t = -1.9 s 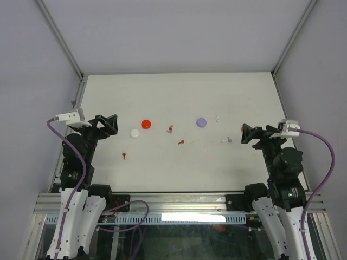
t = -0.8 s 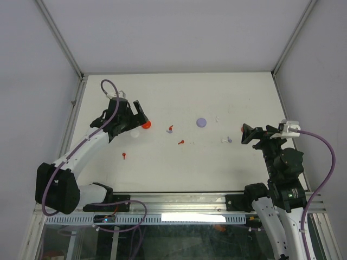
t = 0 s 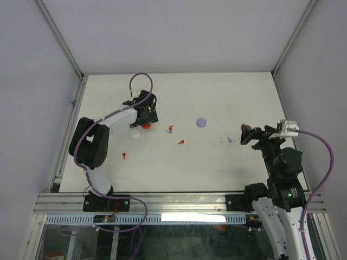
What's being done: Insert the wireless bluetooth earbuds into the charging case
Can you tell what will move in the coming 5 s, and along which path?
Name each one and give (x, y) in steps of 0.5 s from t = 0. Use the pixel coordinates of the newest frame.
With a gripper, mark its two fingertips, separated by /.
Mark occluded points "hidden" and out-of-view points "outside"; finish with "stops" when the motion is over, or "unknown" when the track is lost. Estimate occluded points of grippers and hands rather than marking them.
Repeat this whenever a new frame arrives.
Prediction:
red charging case: (146, 124) (146, 124) (146, 124) (151, 124) (159, 125) (168, 126) (173, 127) (176, 127) hidden hidden (180, 123)
robot's left gripper: (137, 125)/(152, 122) (140, 126)/(152, 124) (142, 126)/(151, 125) (146, 126)/(154, 124) (156, 127)/(164, 124) (165, 128)/(172, 123) (170, 129)/(177, 123) (173, 128)/(179, 122) (173, 128)/(179, 122) (172, 127)/(180, 121) (160, 120)/(174, 115)
robot's right gripper: (243, 124)/(265, 125) (243, 124)/(265, 125) (243, 125)/(264, 125) (232, 126)/(251, 124) (212, 127)/(226, 124) (188, 138)/(198, 129) (176, 135)/(186, 128) (175, 130)/(183, 126) (174, 127)/(179, 124) (175, 125)/(177, 124) (177, 125)/(179, 123)

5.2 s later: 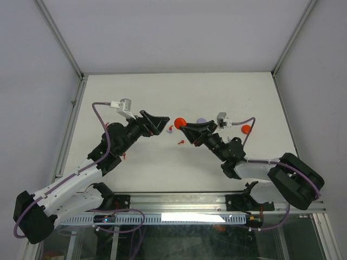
red charging case: (180, 123) (180, 129) (179, 130) (178, 131) (178, 133) (178, 136) (178, 139) (178, 140) (179, 139) (180, 136) (180, 136)
robot's left gripper: (156, 118)/(168, 117) (168, 120)/(175, 127) (173, 124)/(176, 129) (175, 126)/(176, 128) (175, 129)/(176, 131) (175, 131)/(176, 133) (175, 134)/(176, 137) (173, 133)/(176, 142) (174, 131)/(177, 141) (174, 128)/(179, 136) (172, 123)/(178, 130)
robot's right gripper: (181, 125)/(182, 123) (181, 130)/(182, 127) (180, 131)/(180, 129) (180, 132)/(180, 129) (179, 135)/(180, 129) (175, 140)/(176, 133) (175, 143)/(175, 140) (175, 144)/(175, 140) (176, 142)/(176, 138) stops

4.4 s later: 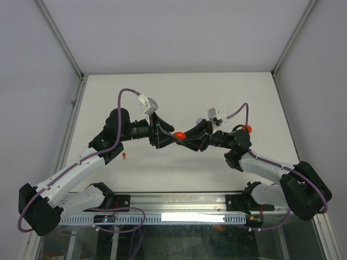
red charging case: (180, 136) (180, 136) (181, 136) (185, 136) (187, 140) stops
robot's left gripper: (174, 128)/(179, 138) (172, 123)/(178, 131) (164, 119)/(176, 128) (137, 135)/(155, 131) (119, 152)/(135, 144) (119, 155)/(131, 150) (122, 158)/(133, 153) (124, 158)/(135, 153) (119, 156)/(128, 152) (121, 156)/(128, 153) (123, 155)/(127, 153)
robot's right gripper: (177, 140)/(177, 136) (177, 142)/(177, 138) (179, 140)/(180, 136) (183, 141)/(184, 137) (184, 144)/(185, 140) stops

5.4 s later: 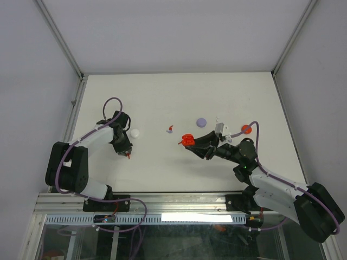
red charging case: (188, 140) (185, 142) (186, 133) (188, 129) (189, 127) (190, 126) (191, 126) (191, 126) (192, 127) (193, 126) (195, 128)
red earbud: (128, 155) (134, 145) (155, 131) (172, 127) hidden hidden hidden hidden hidden hidden hidden
robot's left gripper: (126, 155)/(129, 153) (132, 143)/(134, 142) (153, 129)/(155, 128) (170, 123)/(172, 122) (177, 117)/(179, 116) (184, 120)/(186, 119) (186, 121)/(188, 120) (186, 123)/(188, 122) (186, 125)/(192, 124) (172, 125)/(185, 121) (141, 125)/(154, 118)
robot's right gripper: (186, 145)/(187, 141) (183, 146)/(184, 142) (183, 137)/(185, 133) (185, 133)/(187, 129) (186, 130)/(188, 126) (187, 129)/(189, 126) (187, 129)/(190, 125) (188, 129)/(190, 125) (188, 130)/(191, 126) (189, 128)/(192, 125) (191, 131)/(194, 127)

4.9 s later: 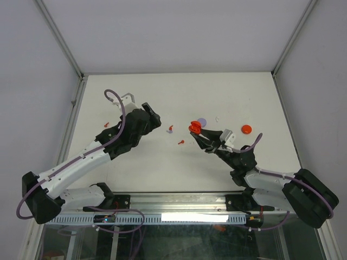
robot's left gripper: (145, 123)/(158, 117) (114, 129)/(126, 122) (105, 116)/(116, 109) (105, 118)/(116, 112) (107, 121)/(118, 116) (107, 128)/(118, 123) (102, 123)/(113, 118) (100, 129)/(107, 125) (102, 130)/(108, 127) (102, 129)/(106, 127) (105, 129)/(107, 127)

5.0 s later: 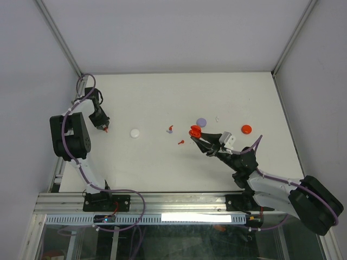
red charging case: (195, 132) (193, 130) (192, 129) (190, 128) (191, 126) (192, 124) (192, 124) (193, 124) (193, 124) (192, 126) (187, 130)
red earbud: (106, 129) (125, 125) (145, 120) (165, 117) hidden hidden hidden hidden hidden hidden hidden
robot's left gripper: (105, 129)/(107, 128) (116, 118)/(118, 117) (140, 111)/(142, 110) (165, 113)/(168, 112) (184, 116)/(186, 116) (192, 120)/(194, 121) (192, 120)/(194, 121) (193, 121)/(196, 122) (191, 122)/(200, 127) (176, 112)/(190, 118) (175, 117)/(187, 122)
robot's right gripper: (192, 135)/(194, 131) (190, 135)/(192, 131) (188, 133)/(191, 129) (187, 132)/(189, 128) (187, 129)/(190, 125) (188, 127)/(191, 124) (189, 127)/(191, 123) (189, 127)/(192, 123) (189, 128)/(191, 124) (189, 129)/(191, 126) (183, 134)/(185, 130)

